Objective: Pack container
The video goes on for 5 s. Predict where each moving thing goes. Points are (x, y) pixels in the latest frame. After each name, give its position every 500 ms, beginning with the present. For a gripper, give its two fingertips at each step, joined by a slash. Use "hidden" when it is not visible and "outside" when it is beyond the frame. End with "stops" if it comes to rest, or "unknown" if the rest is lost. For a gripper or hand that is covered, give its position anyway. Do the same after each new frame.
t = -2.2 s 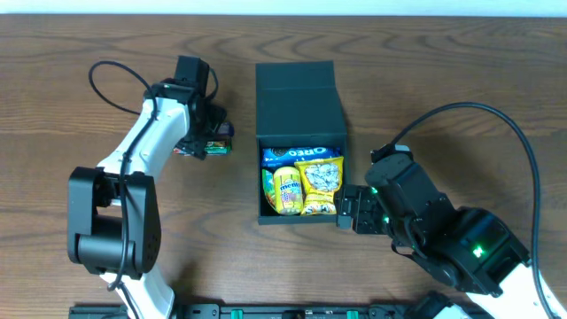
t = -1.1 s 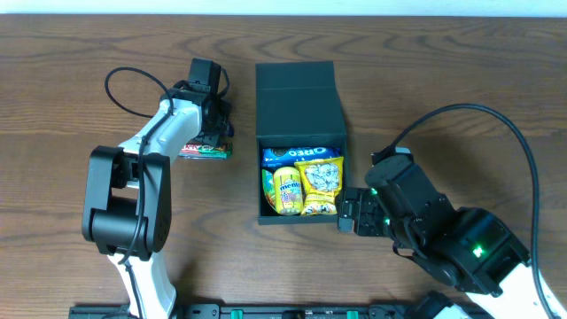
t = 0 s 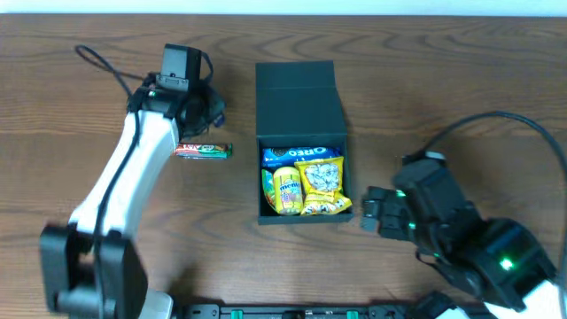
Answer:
dark blue snack bar: (193, 118) hidden hidden hidden (311, 146) stops
left gripper: (198, 131)/(205, 107) (244, 146)/(250, 120) (290, 161)/(295, 132) (289, 167)/(297, 136) (220, 159)/(235, 125) (186, 170)/(197, 127) (194, 170)/(205, 128) (202, 169)/(213, 129) (205, 169)/(215, 131) (206, 167)/(215, 134) (207, 165)/(215, 138)
right gripper: (364, 226)/(370, 191) (379, 240)/(383, 204) (393, 253)/(395, 218) (403, 263)/(403, 228) (404, 267)/(404, 231) stops

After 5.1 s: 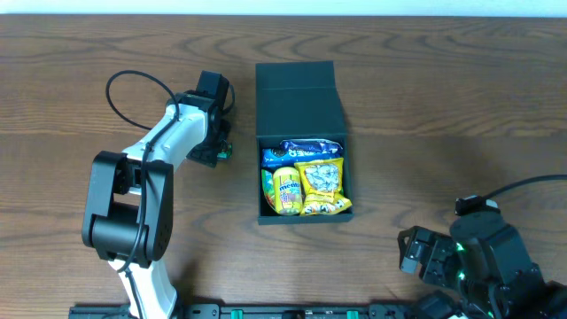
red and green candy bar: (202, 151) (202, 152) (222, 154) (243, 156) hidden hidden (267, 186) (267, 186) (267, 186) (266, 184) (264, 182)
left gripper: (207, 165)/(215, 138) (208, 166)/(215, 142) (234, 172)/(230, 154) (260, 178)/(245, 165) (275, 189)/(255, 180) (283, 203)/(262, 196) (258, 169)/(241, 159) (247, 141)/(238, 133) (253, 131)/(250, 126) (254, 119)/(252, 114) (257, 122)/(256, 115)
right gripper: (402, 269)/(401, 235) (402, 269)/(401, 235) (404, 269)/(404, 235) (406, 269)/(407, 235) (408, 271)/(409, 237) (409, 275)/(411, 241) (392, 239)/(396, 211) (369, 182)/(375, 167) (354, 140)/(357, 135) (347, 125)/(348, 118) (351, 139)/(352, 130)

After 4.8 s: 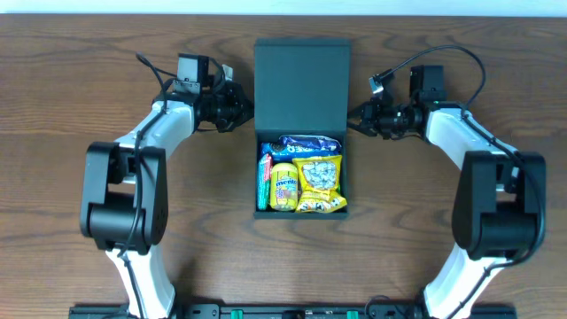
dark green box with hinged lid: (301, 128) (301, 147) (301, 165) (300, 183) (300, 185) (300, 183) (300, 178) stops
left gripper: (254, 113)/(252, 106) (262, 137)/(262, 129) (270, 162)/(271, 152) (278, 186)/(281, 175) (286, 195)/(289, 183) (288, 199)/(292, 188) (287, 200)/(291, 189) (250, 218)/(250, 206) (234, 239)/(212, 231) (238, 248)/(193, 234) (232, 232)/(183, 221)
right gripper: (347, 123)/(348, 114) (357, 162)/(357, 154) (367, 201)/(366, 194) (377, 240)/(375, 234) (363, 241)/(361, 234) (348, 240)/(346, 232) (332, 237)/(330, 229) (358, 245)/(355, 237) (370, 265)/(385, 259) (360, 264)/(396, 260) (360, 264)/(396, 260)

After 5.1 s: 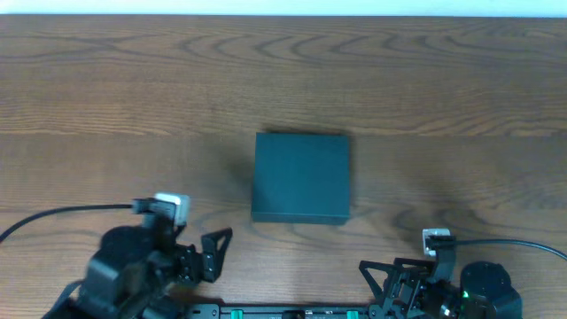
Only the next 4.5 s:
left gripper: (231, 229)/(182, 219) (216, 216)/(165, 205) (226, 215)/(180, 202) (232, 219)/(189, 206) stops
right gripper: (360, 264)/(396, 260) (360, 264)/(396, 260) (360, 264)/(396, 260) (360, 264)/(396, 260) (360, 264)/(396, 260) (366, 260)/(406, 249) (377, 251)/(426, 230) (370, 250)/(414, 230) (362, 248)/(400, 231) (355, 247)/(388, 232)

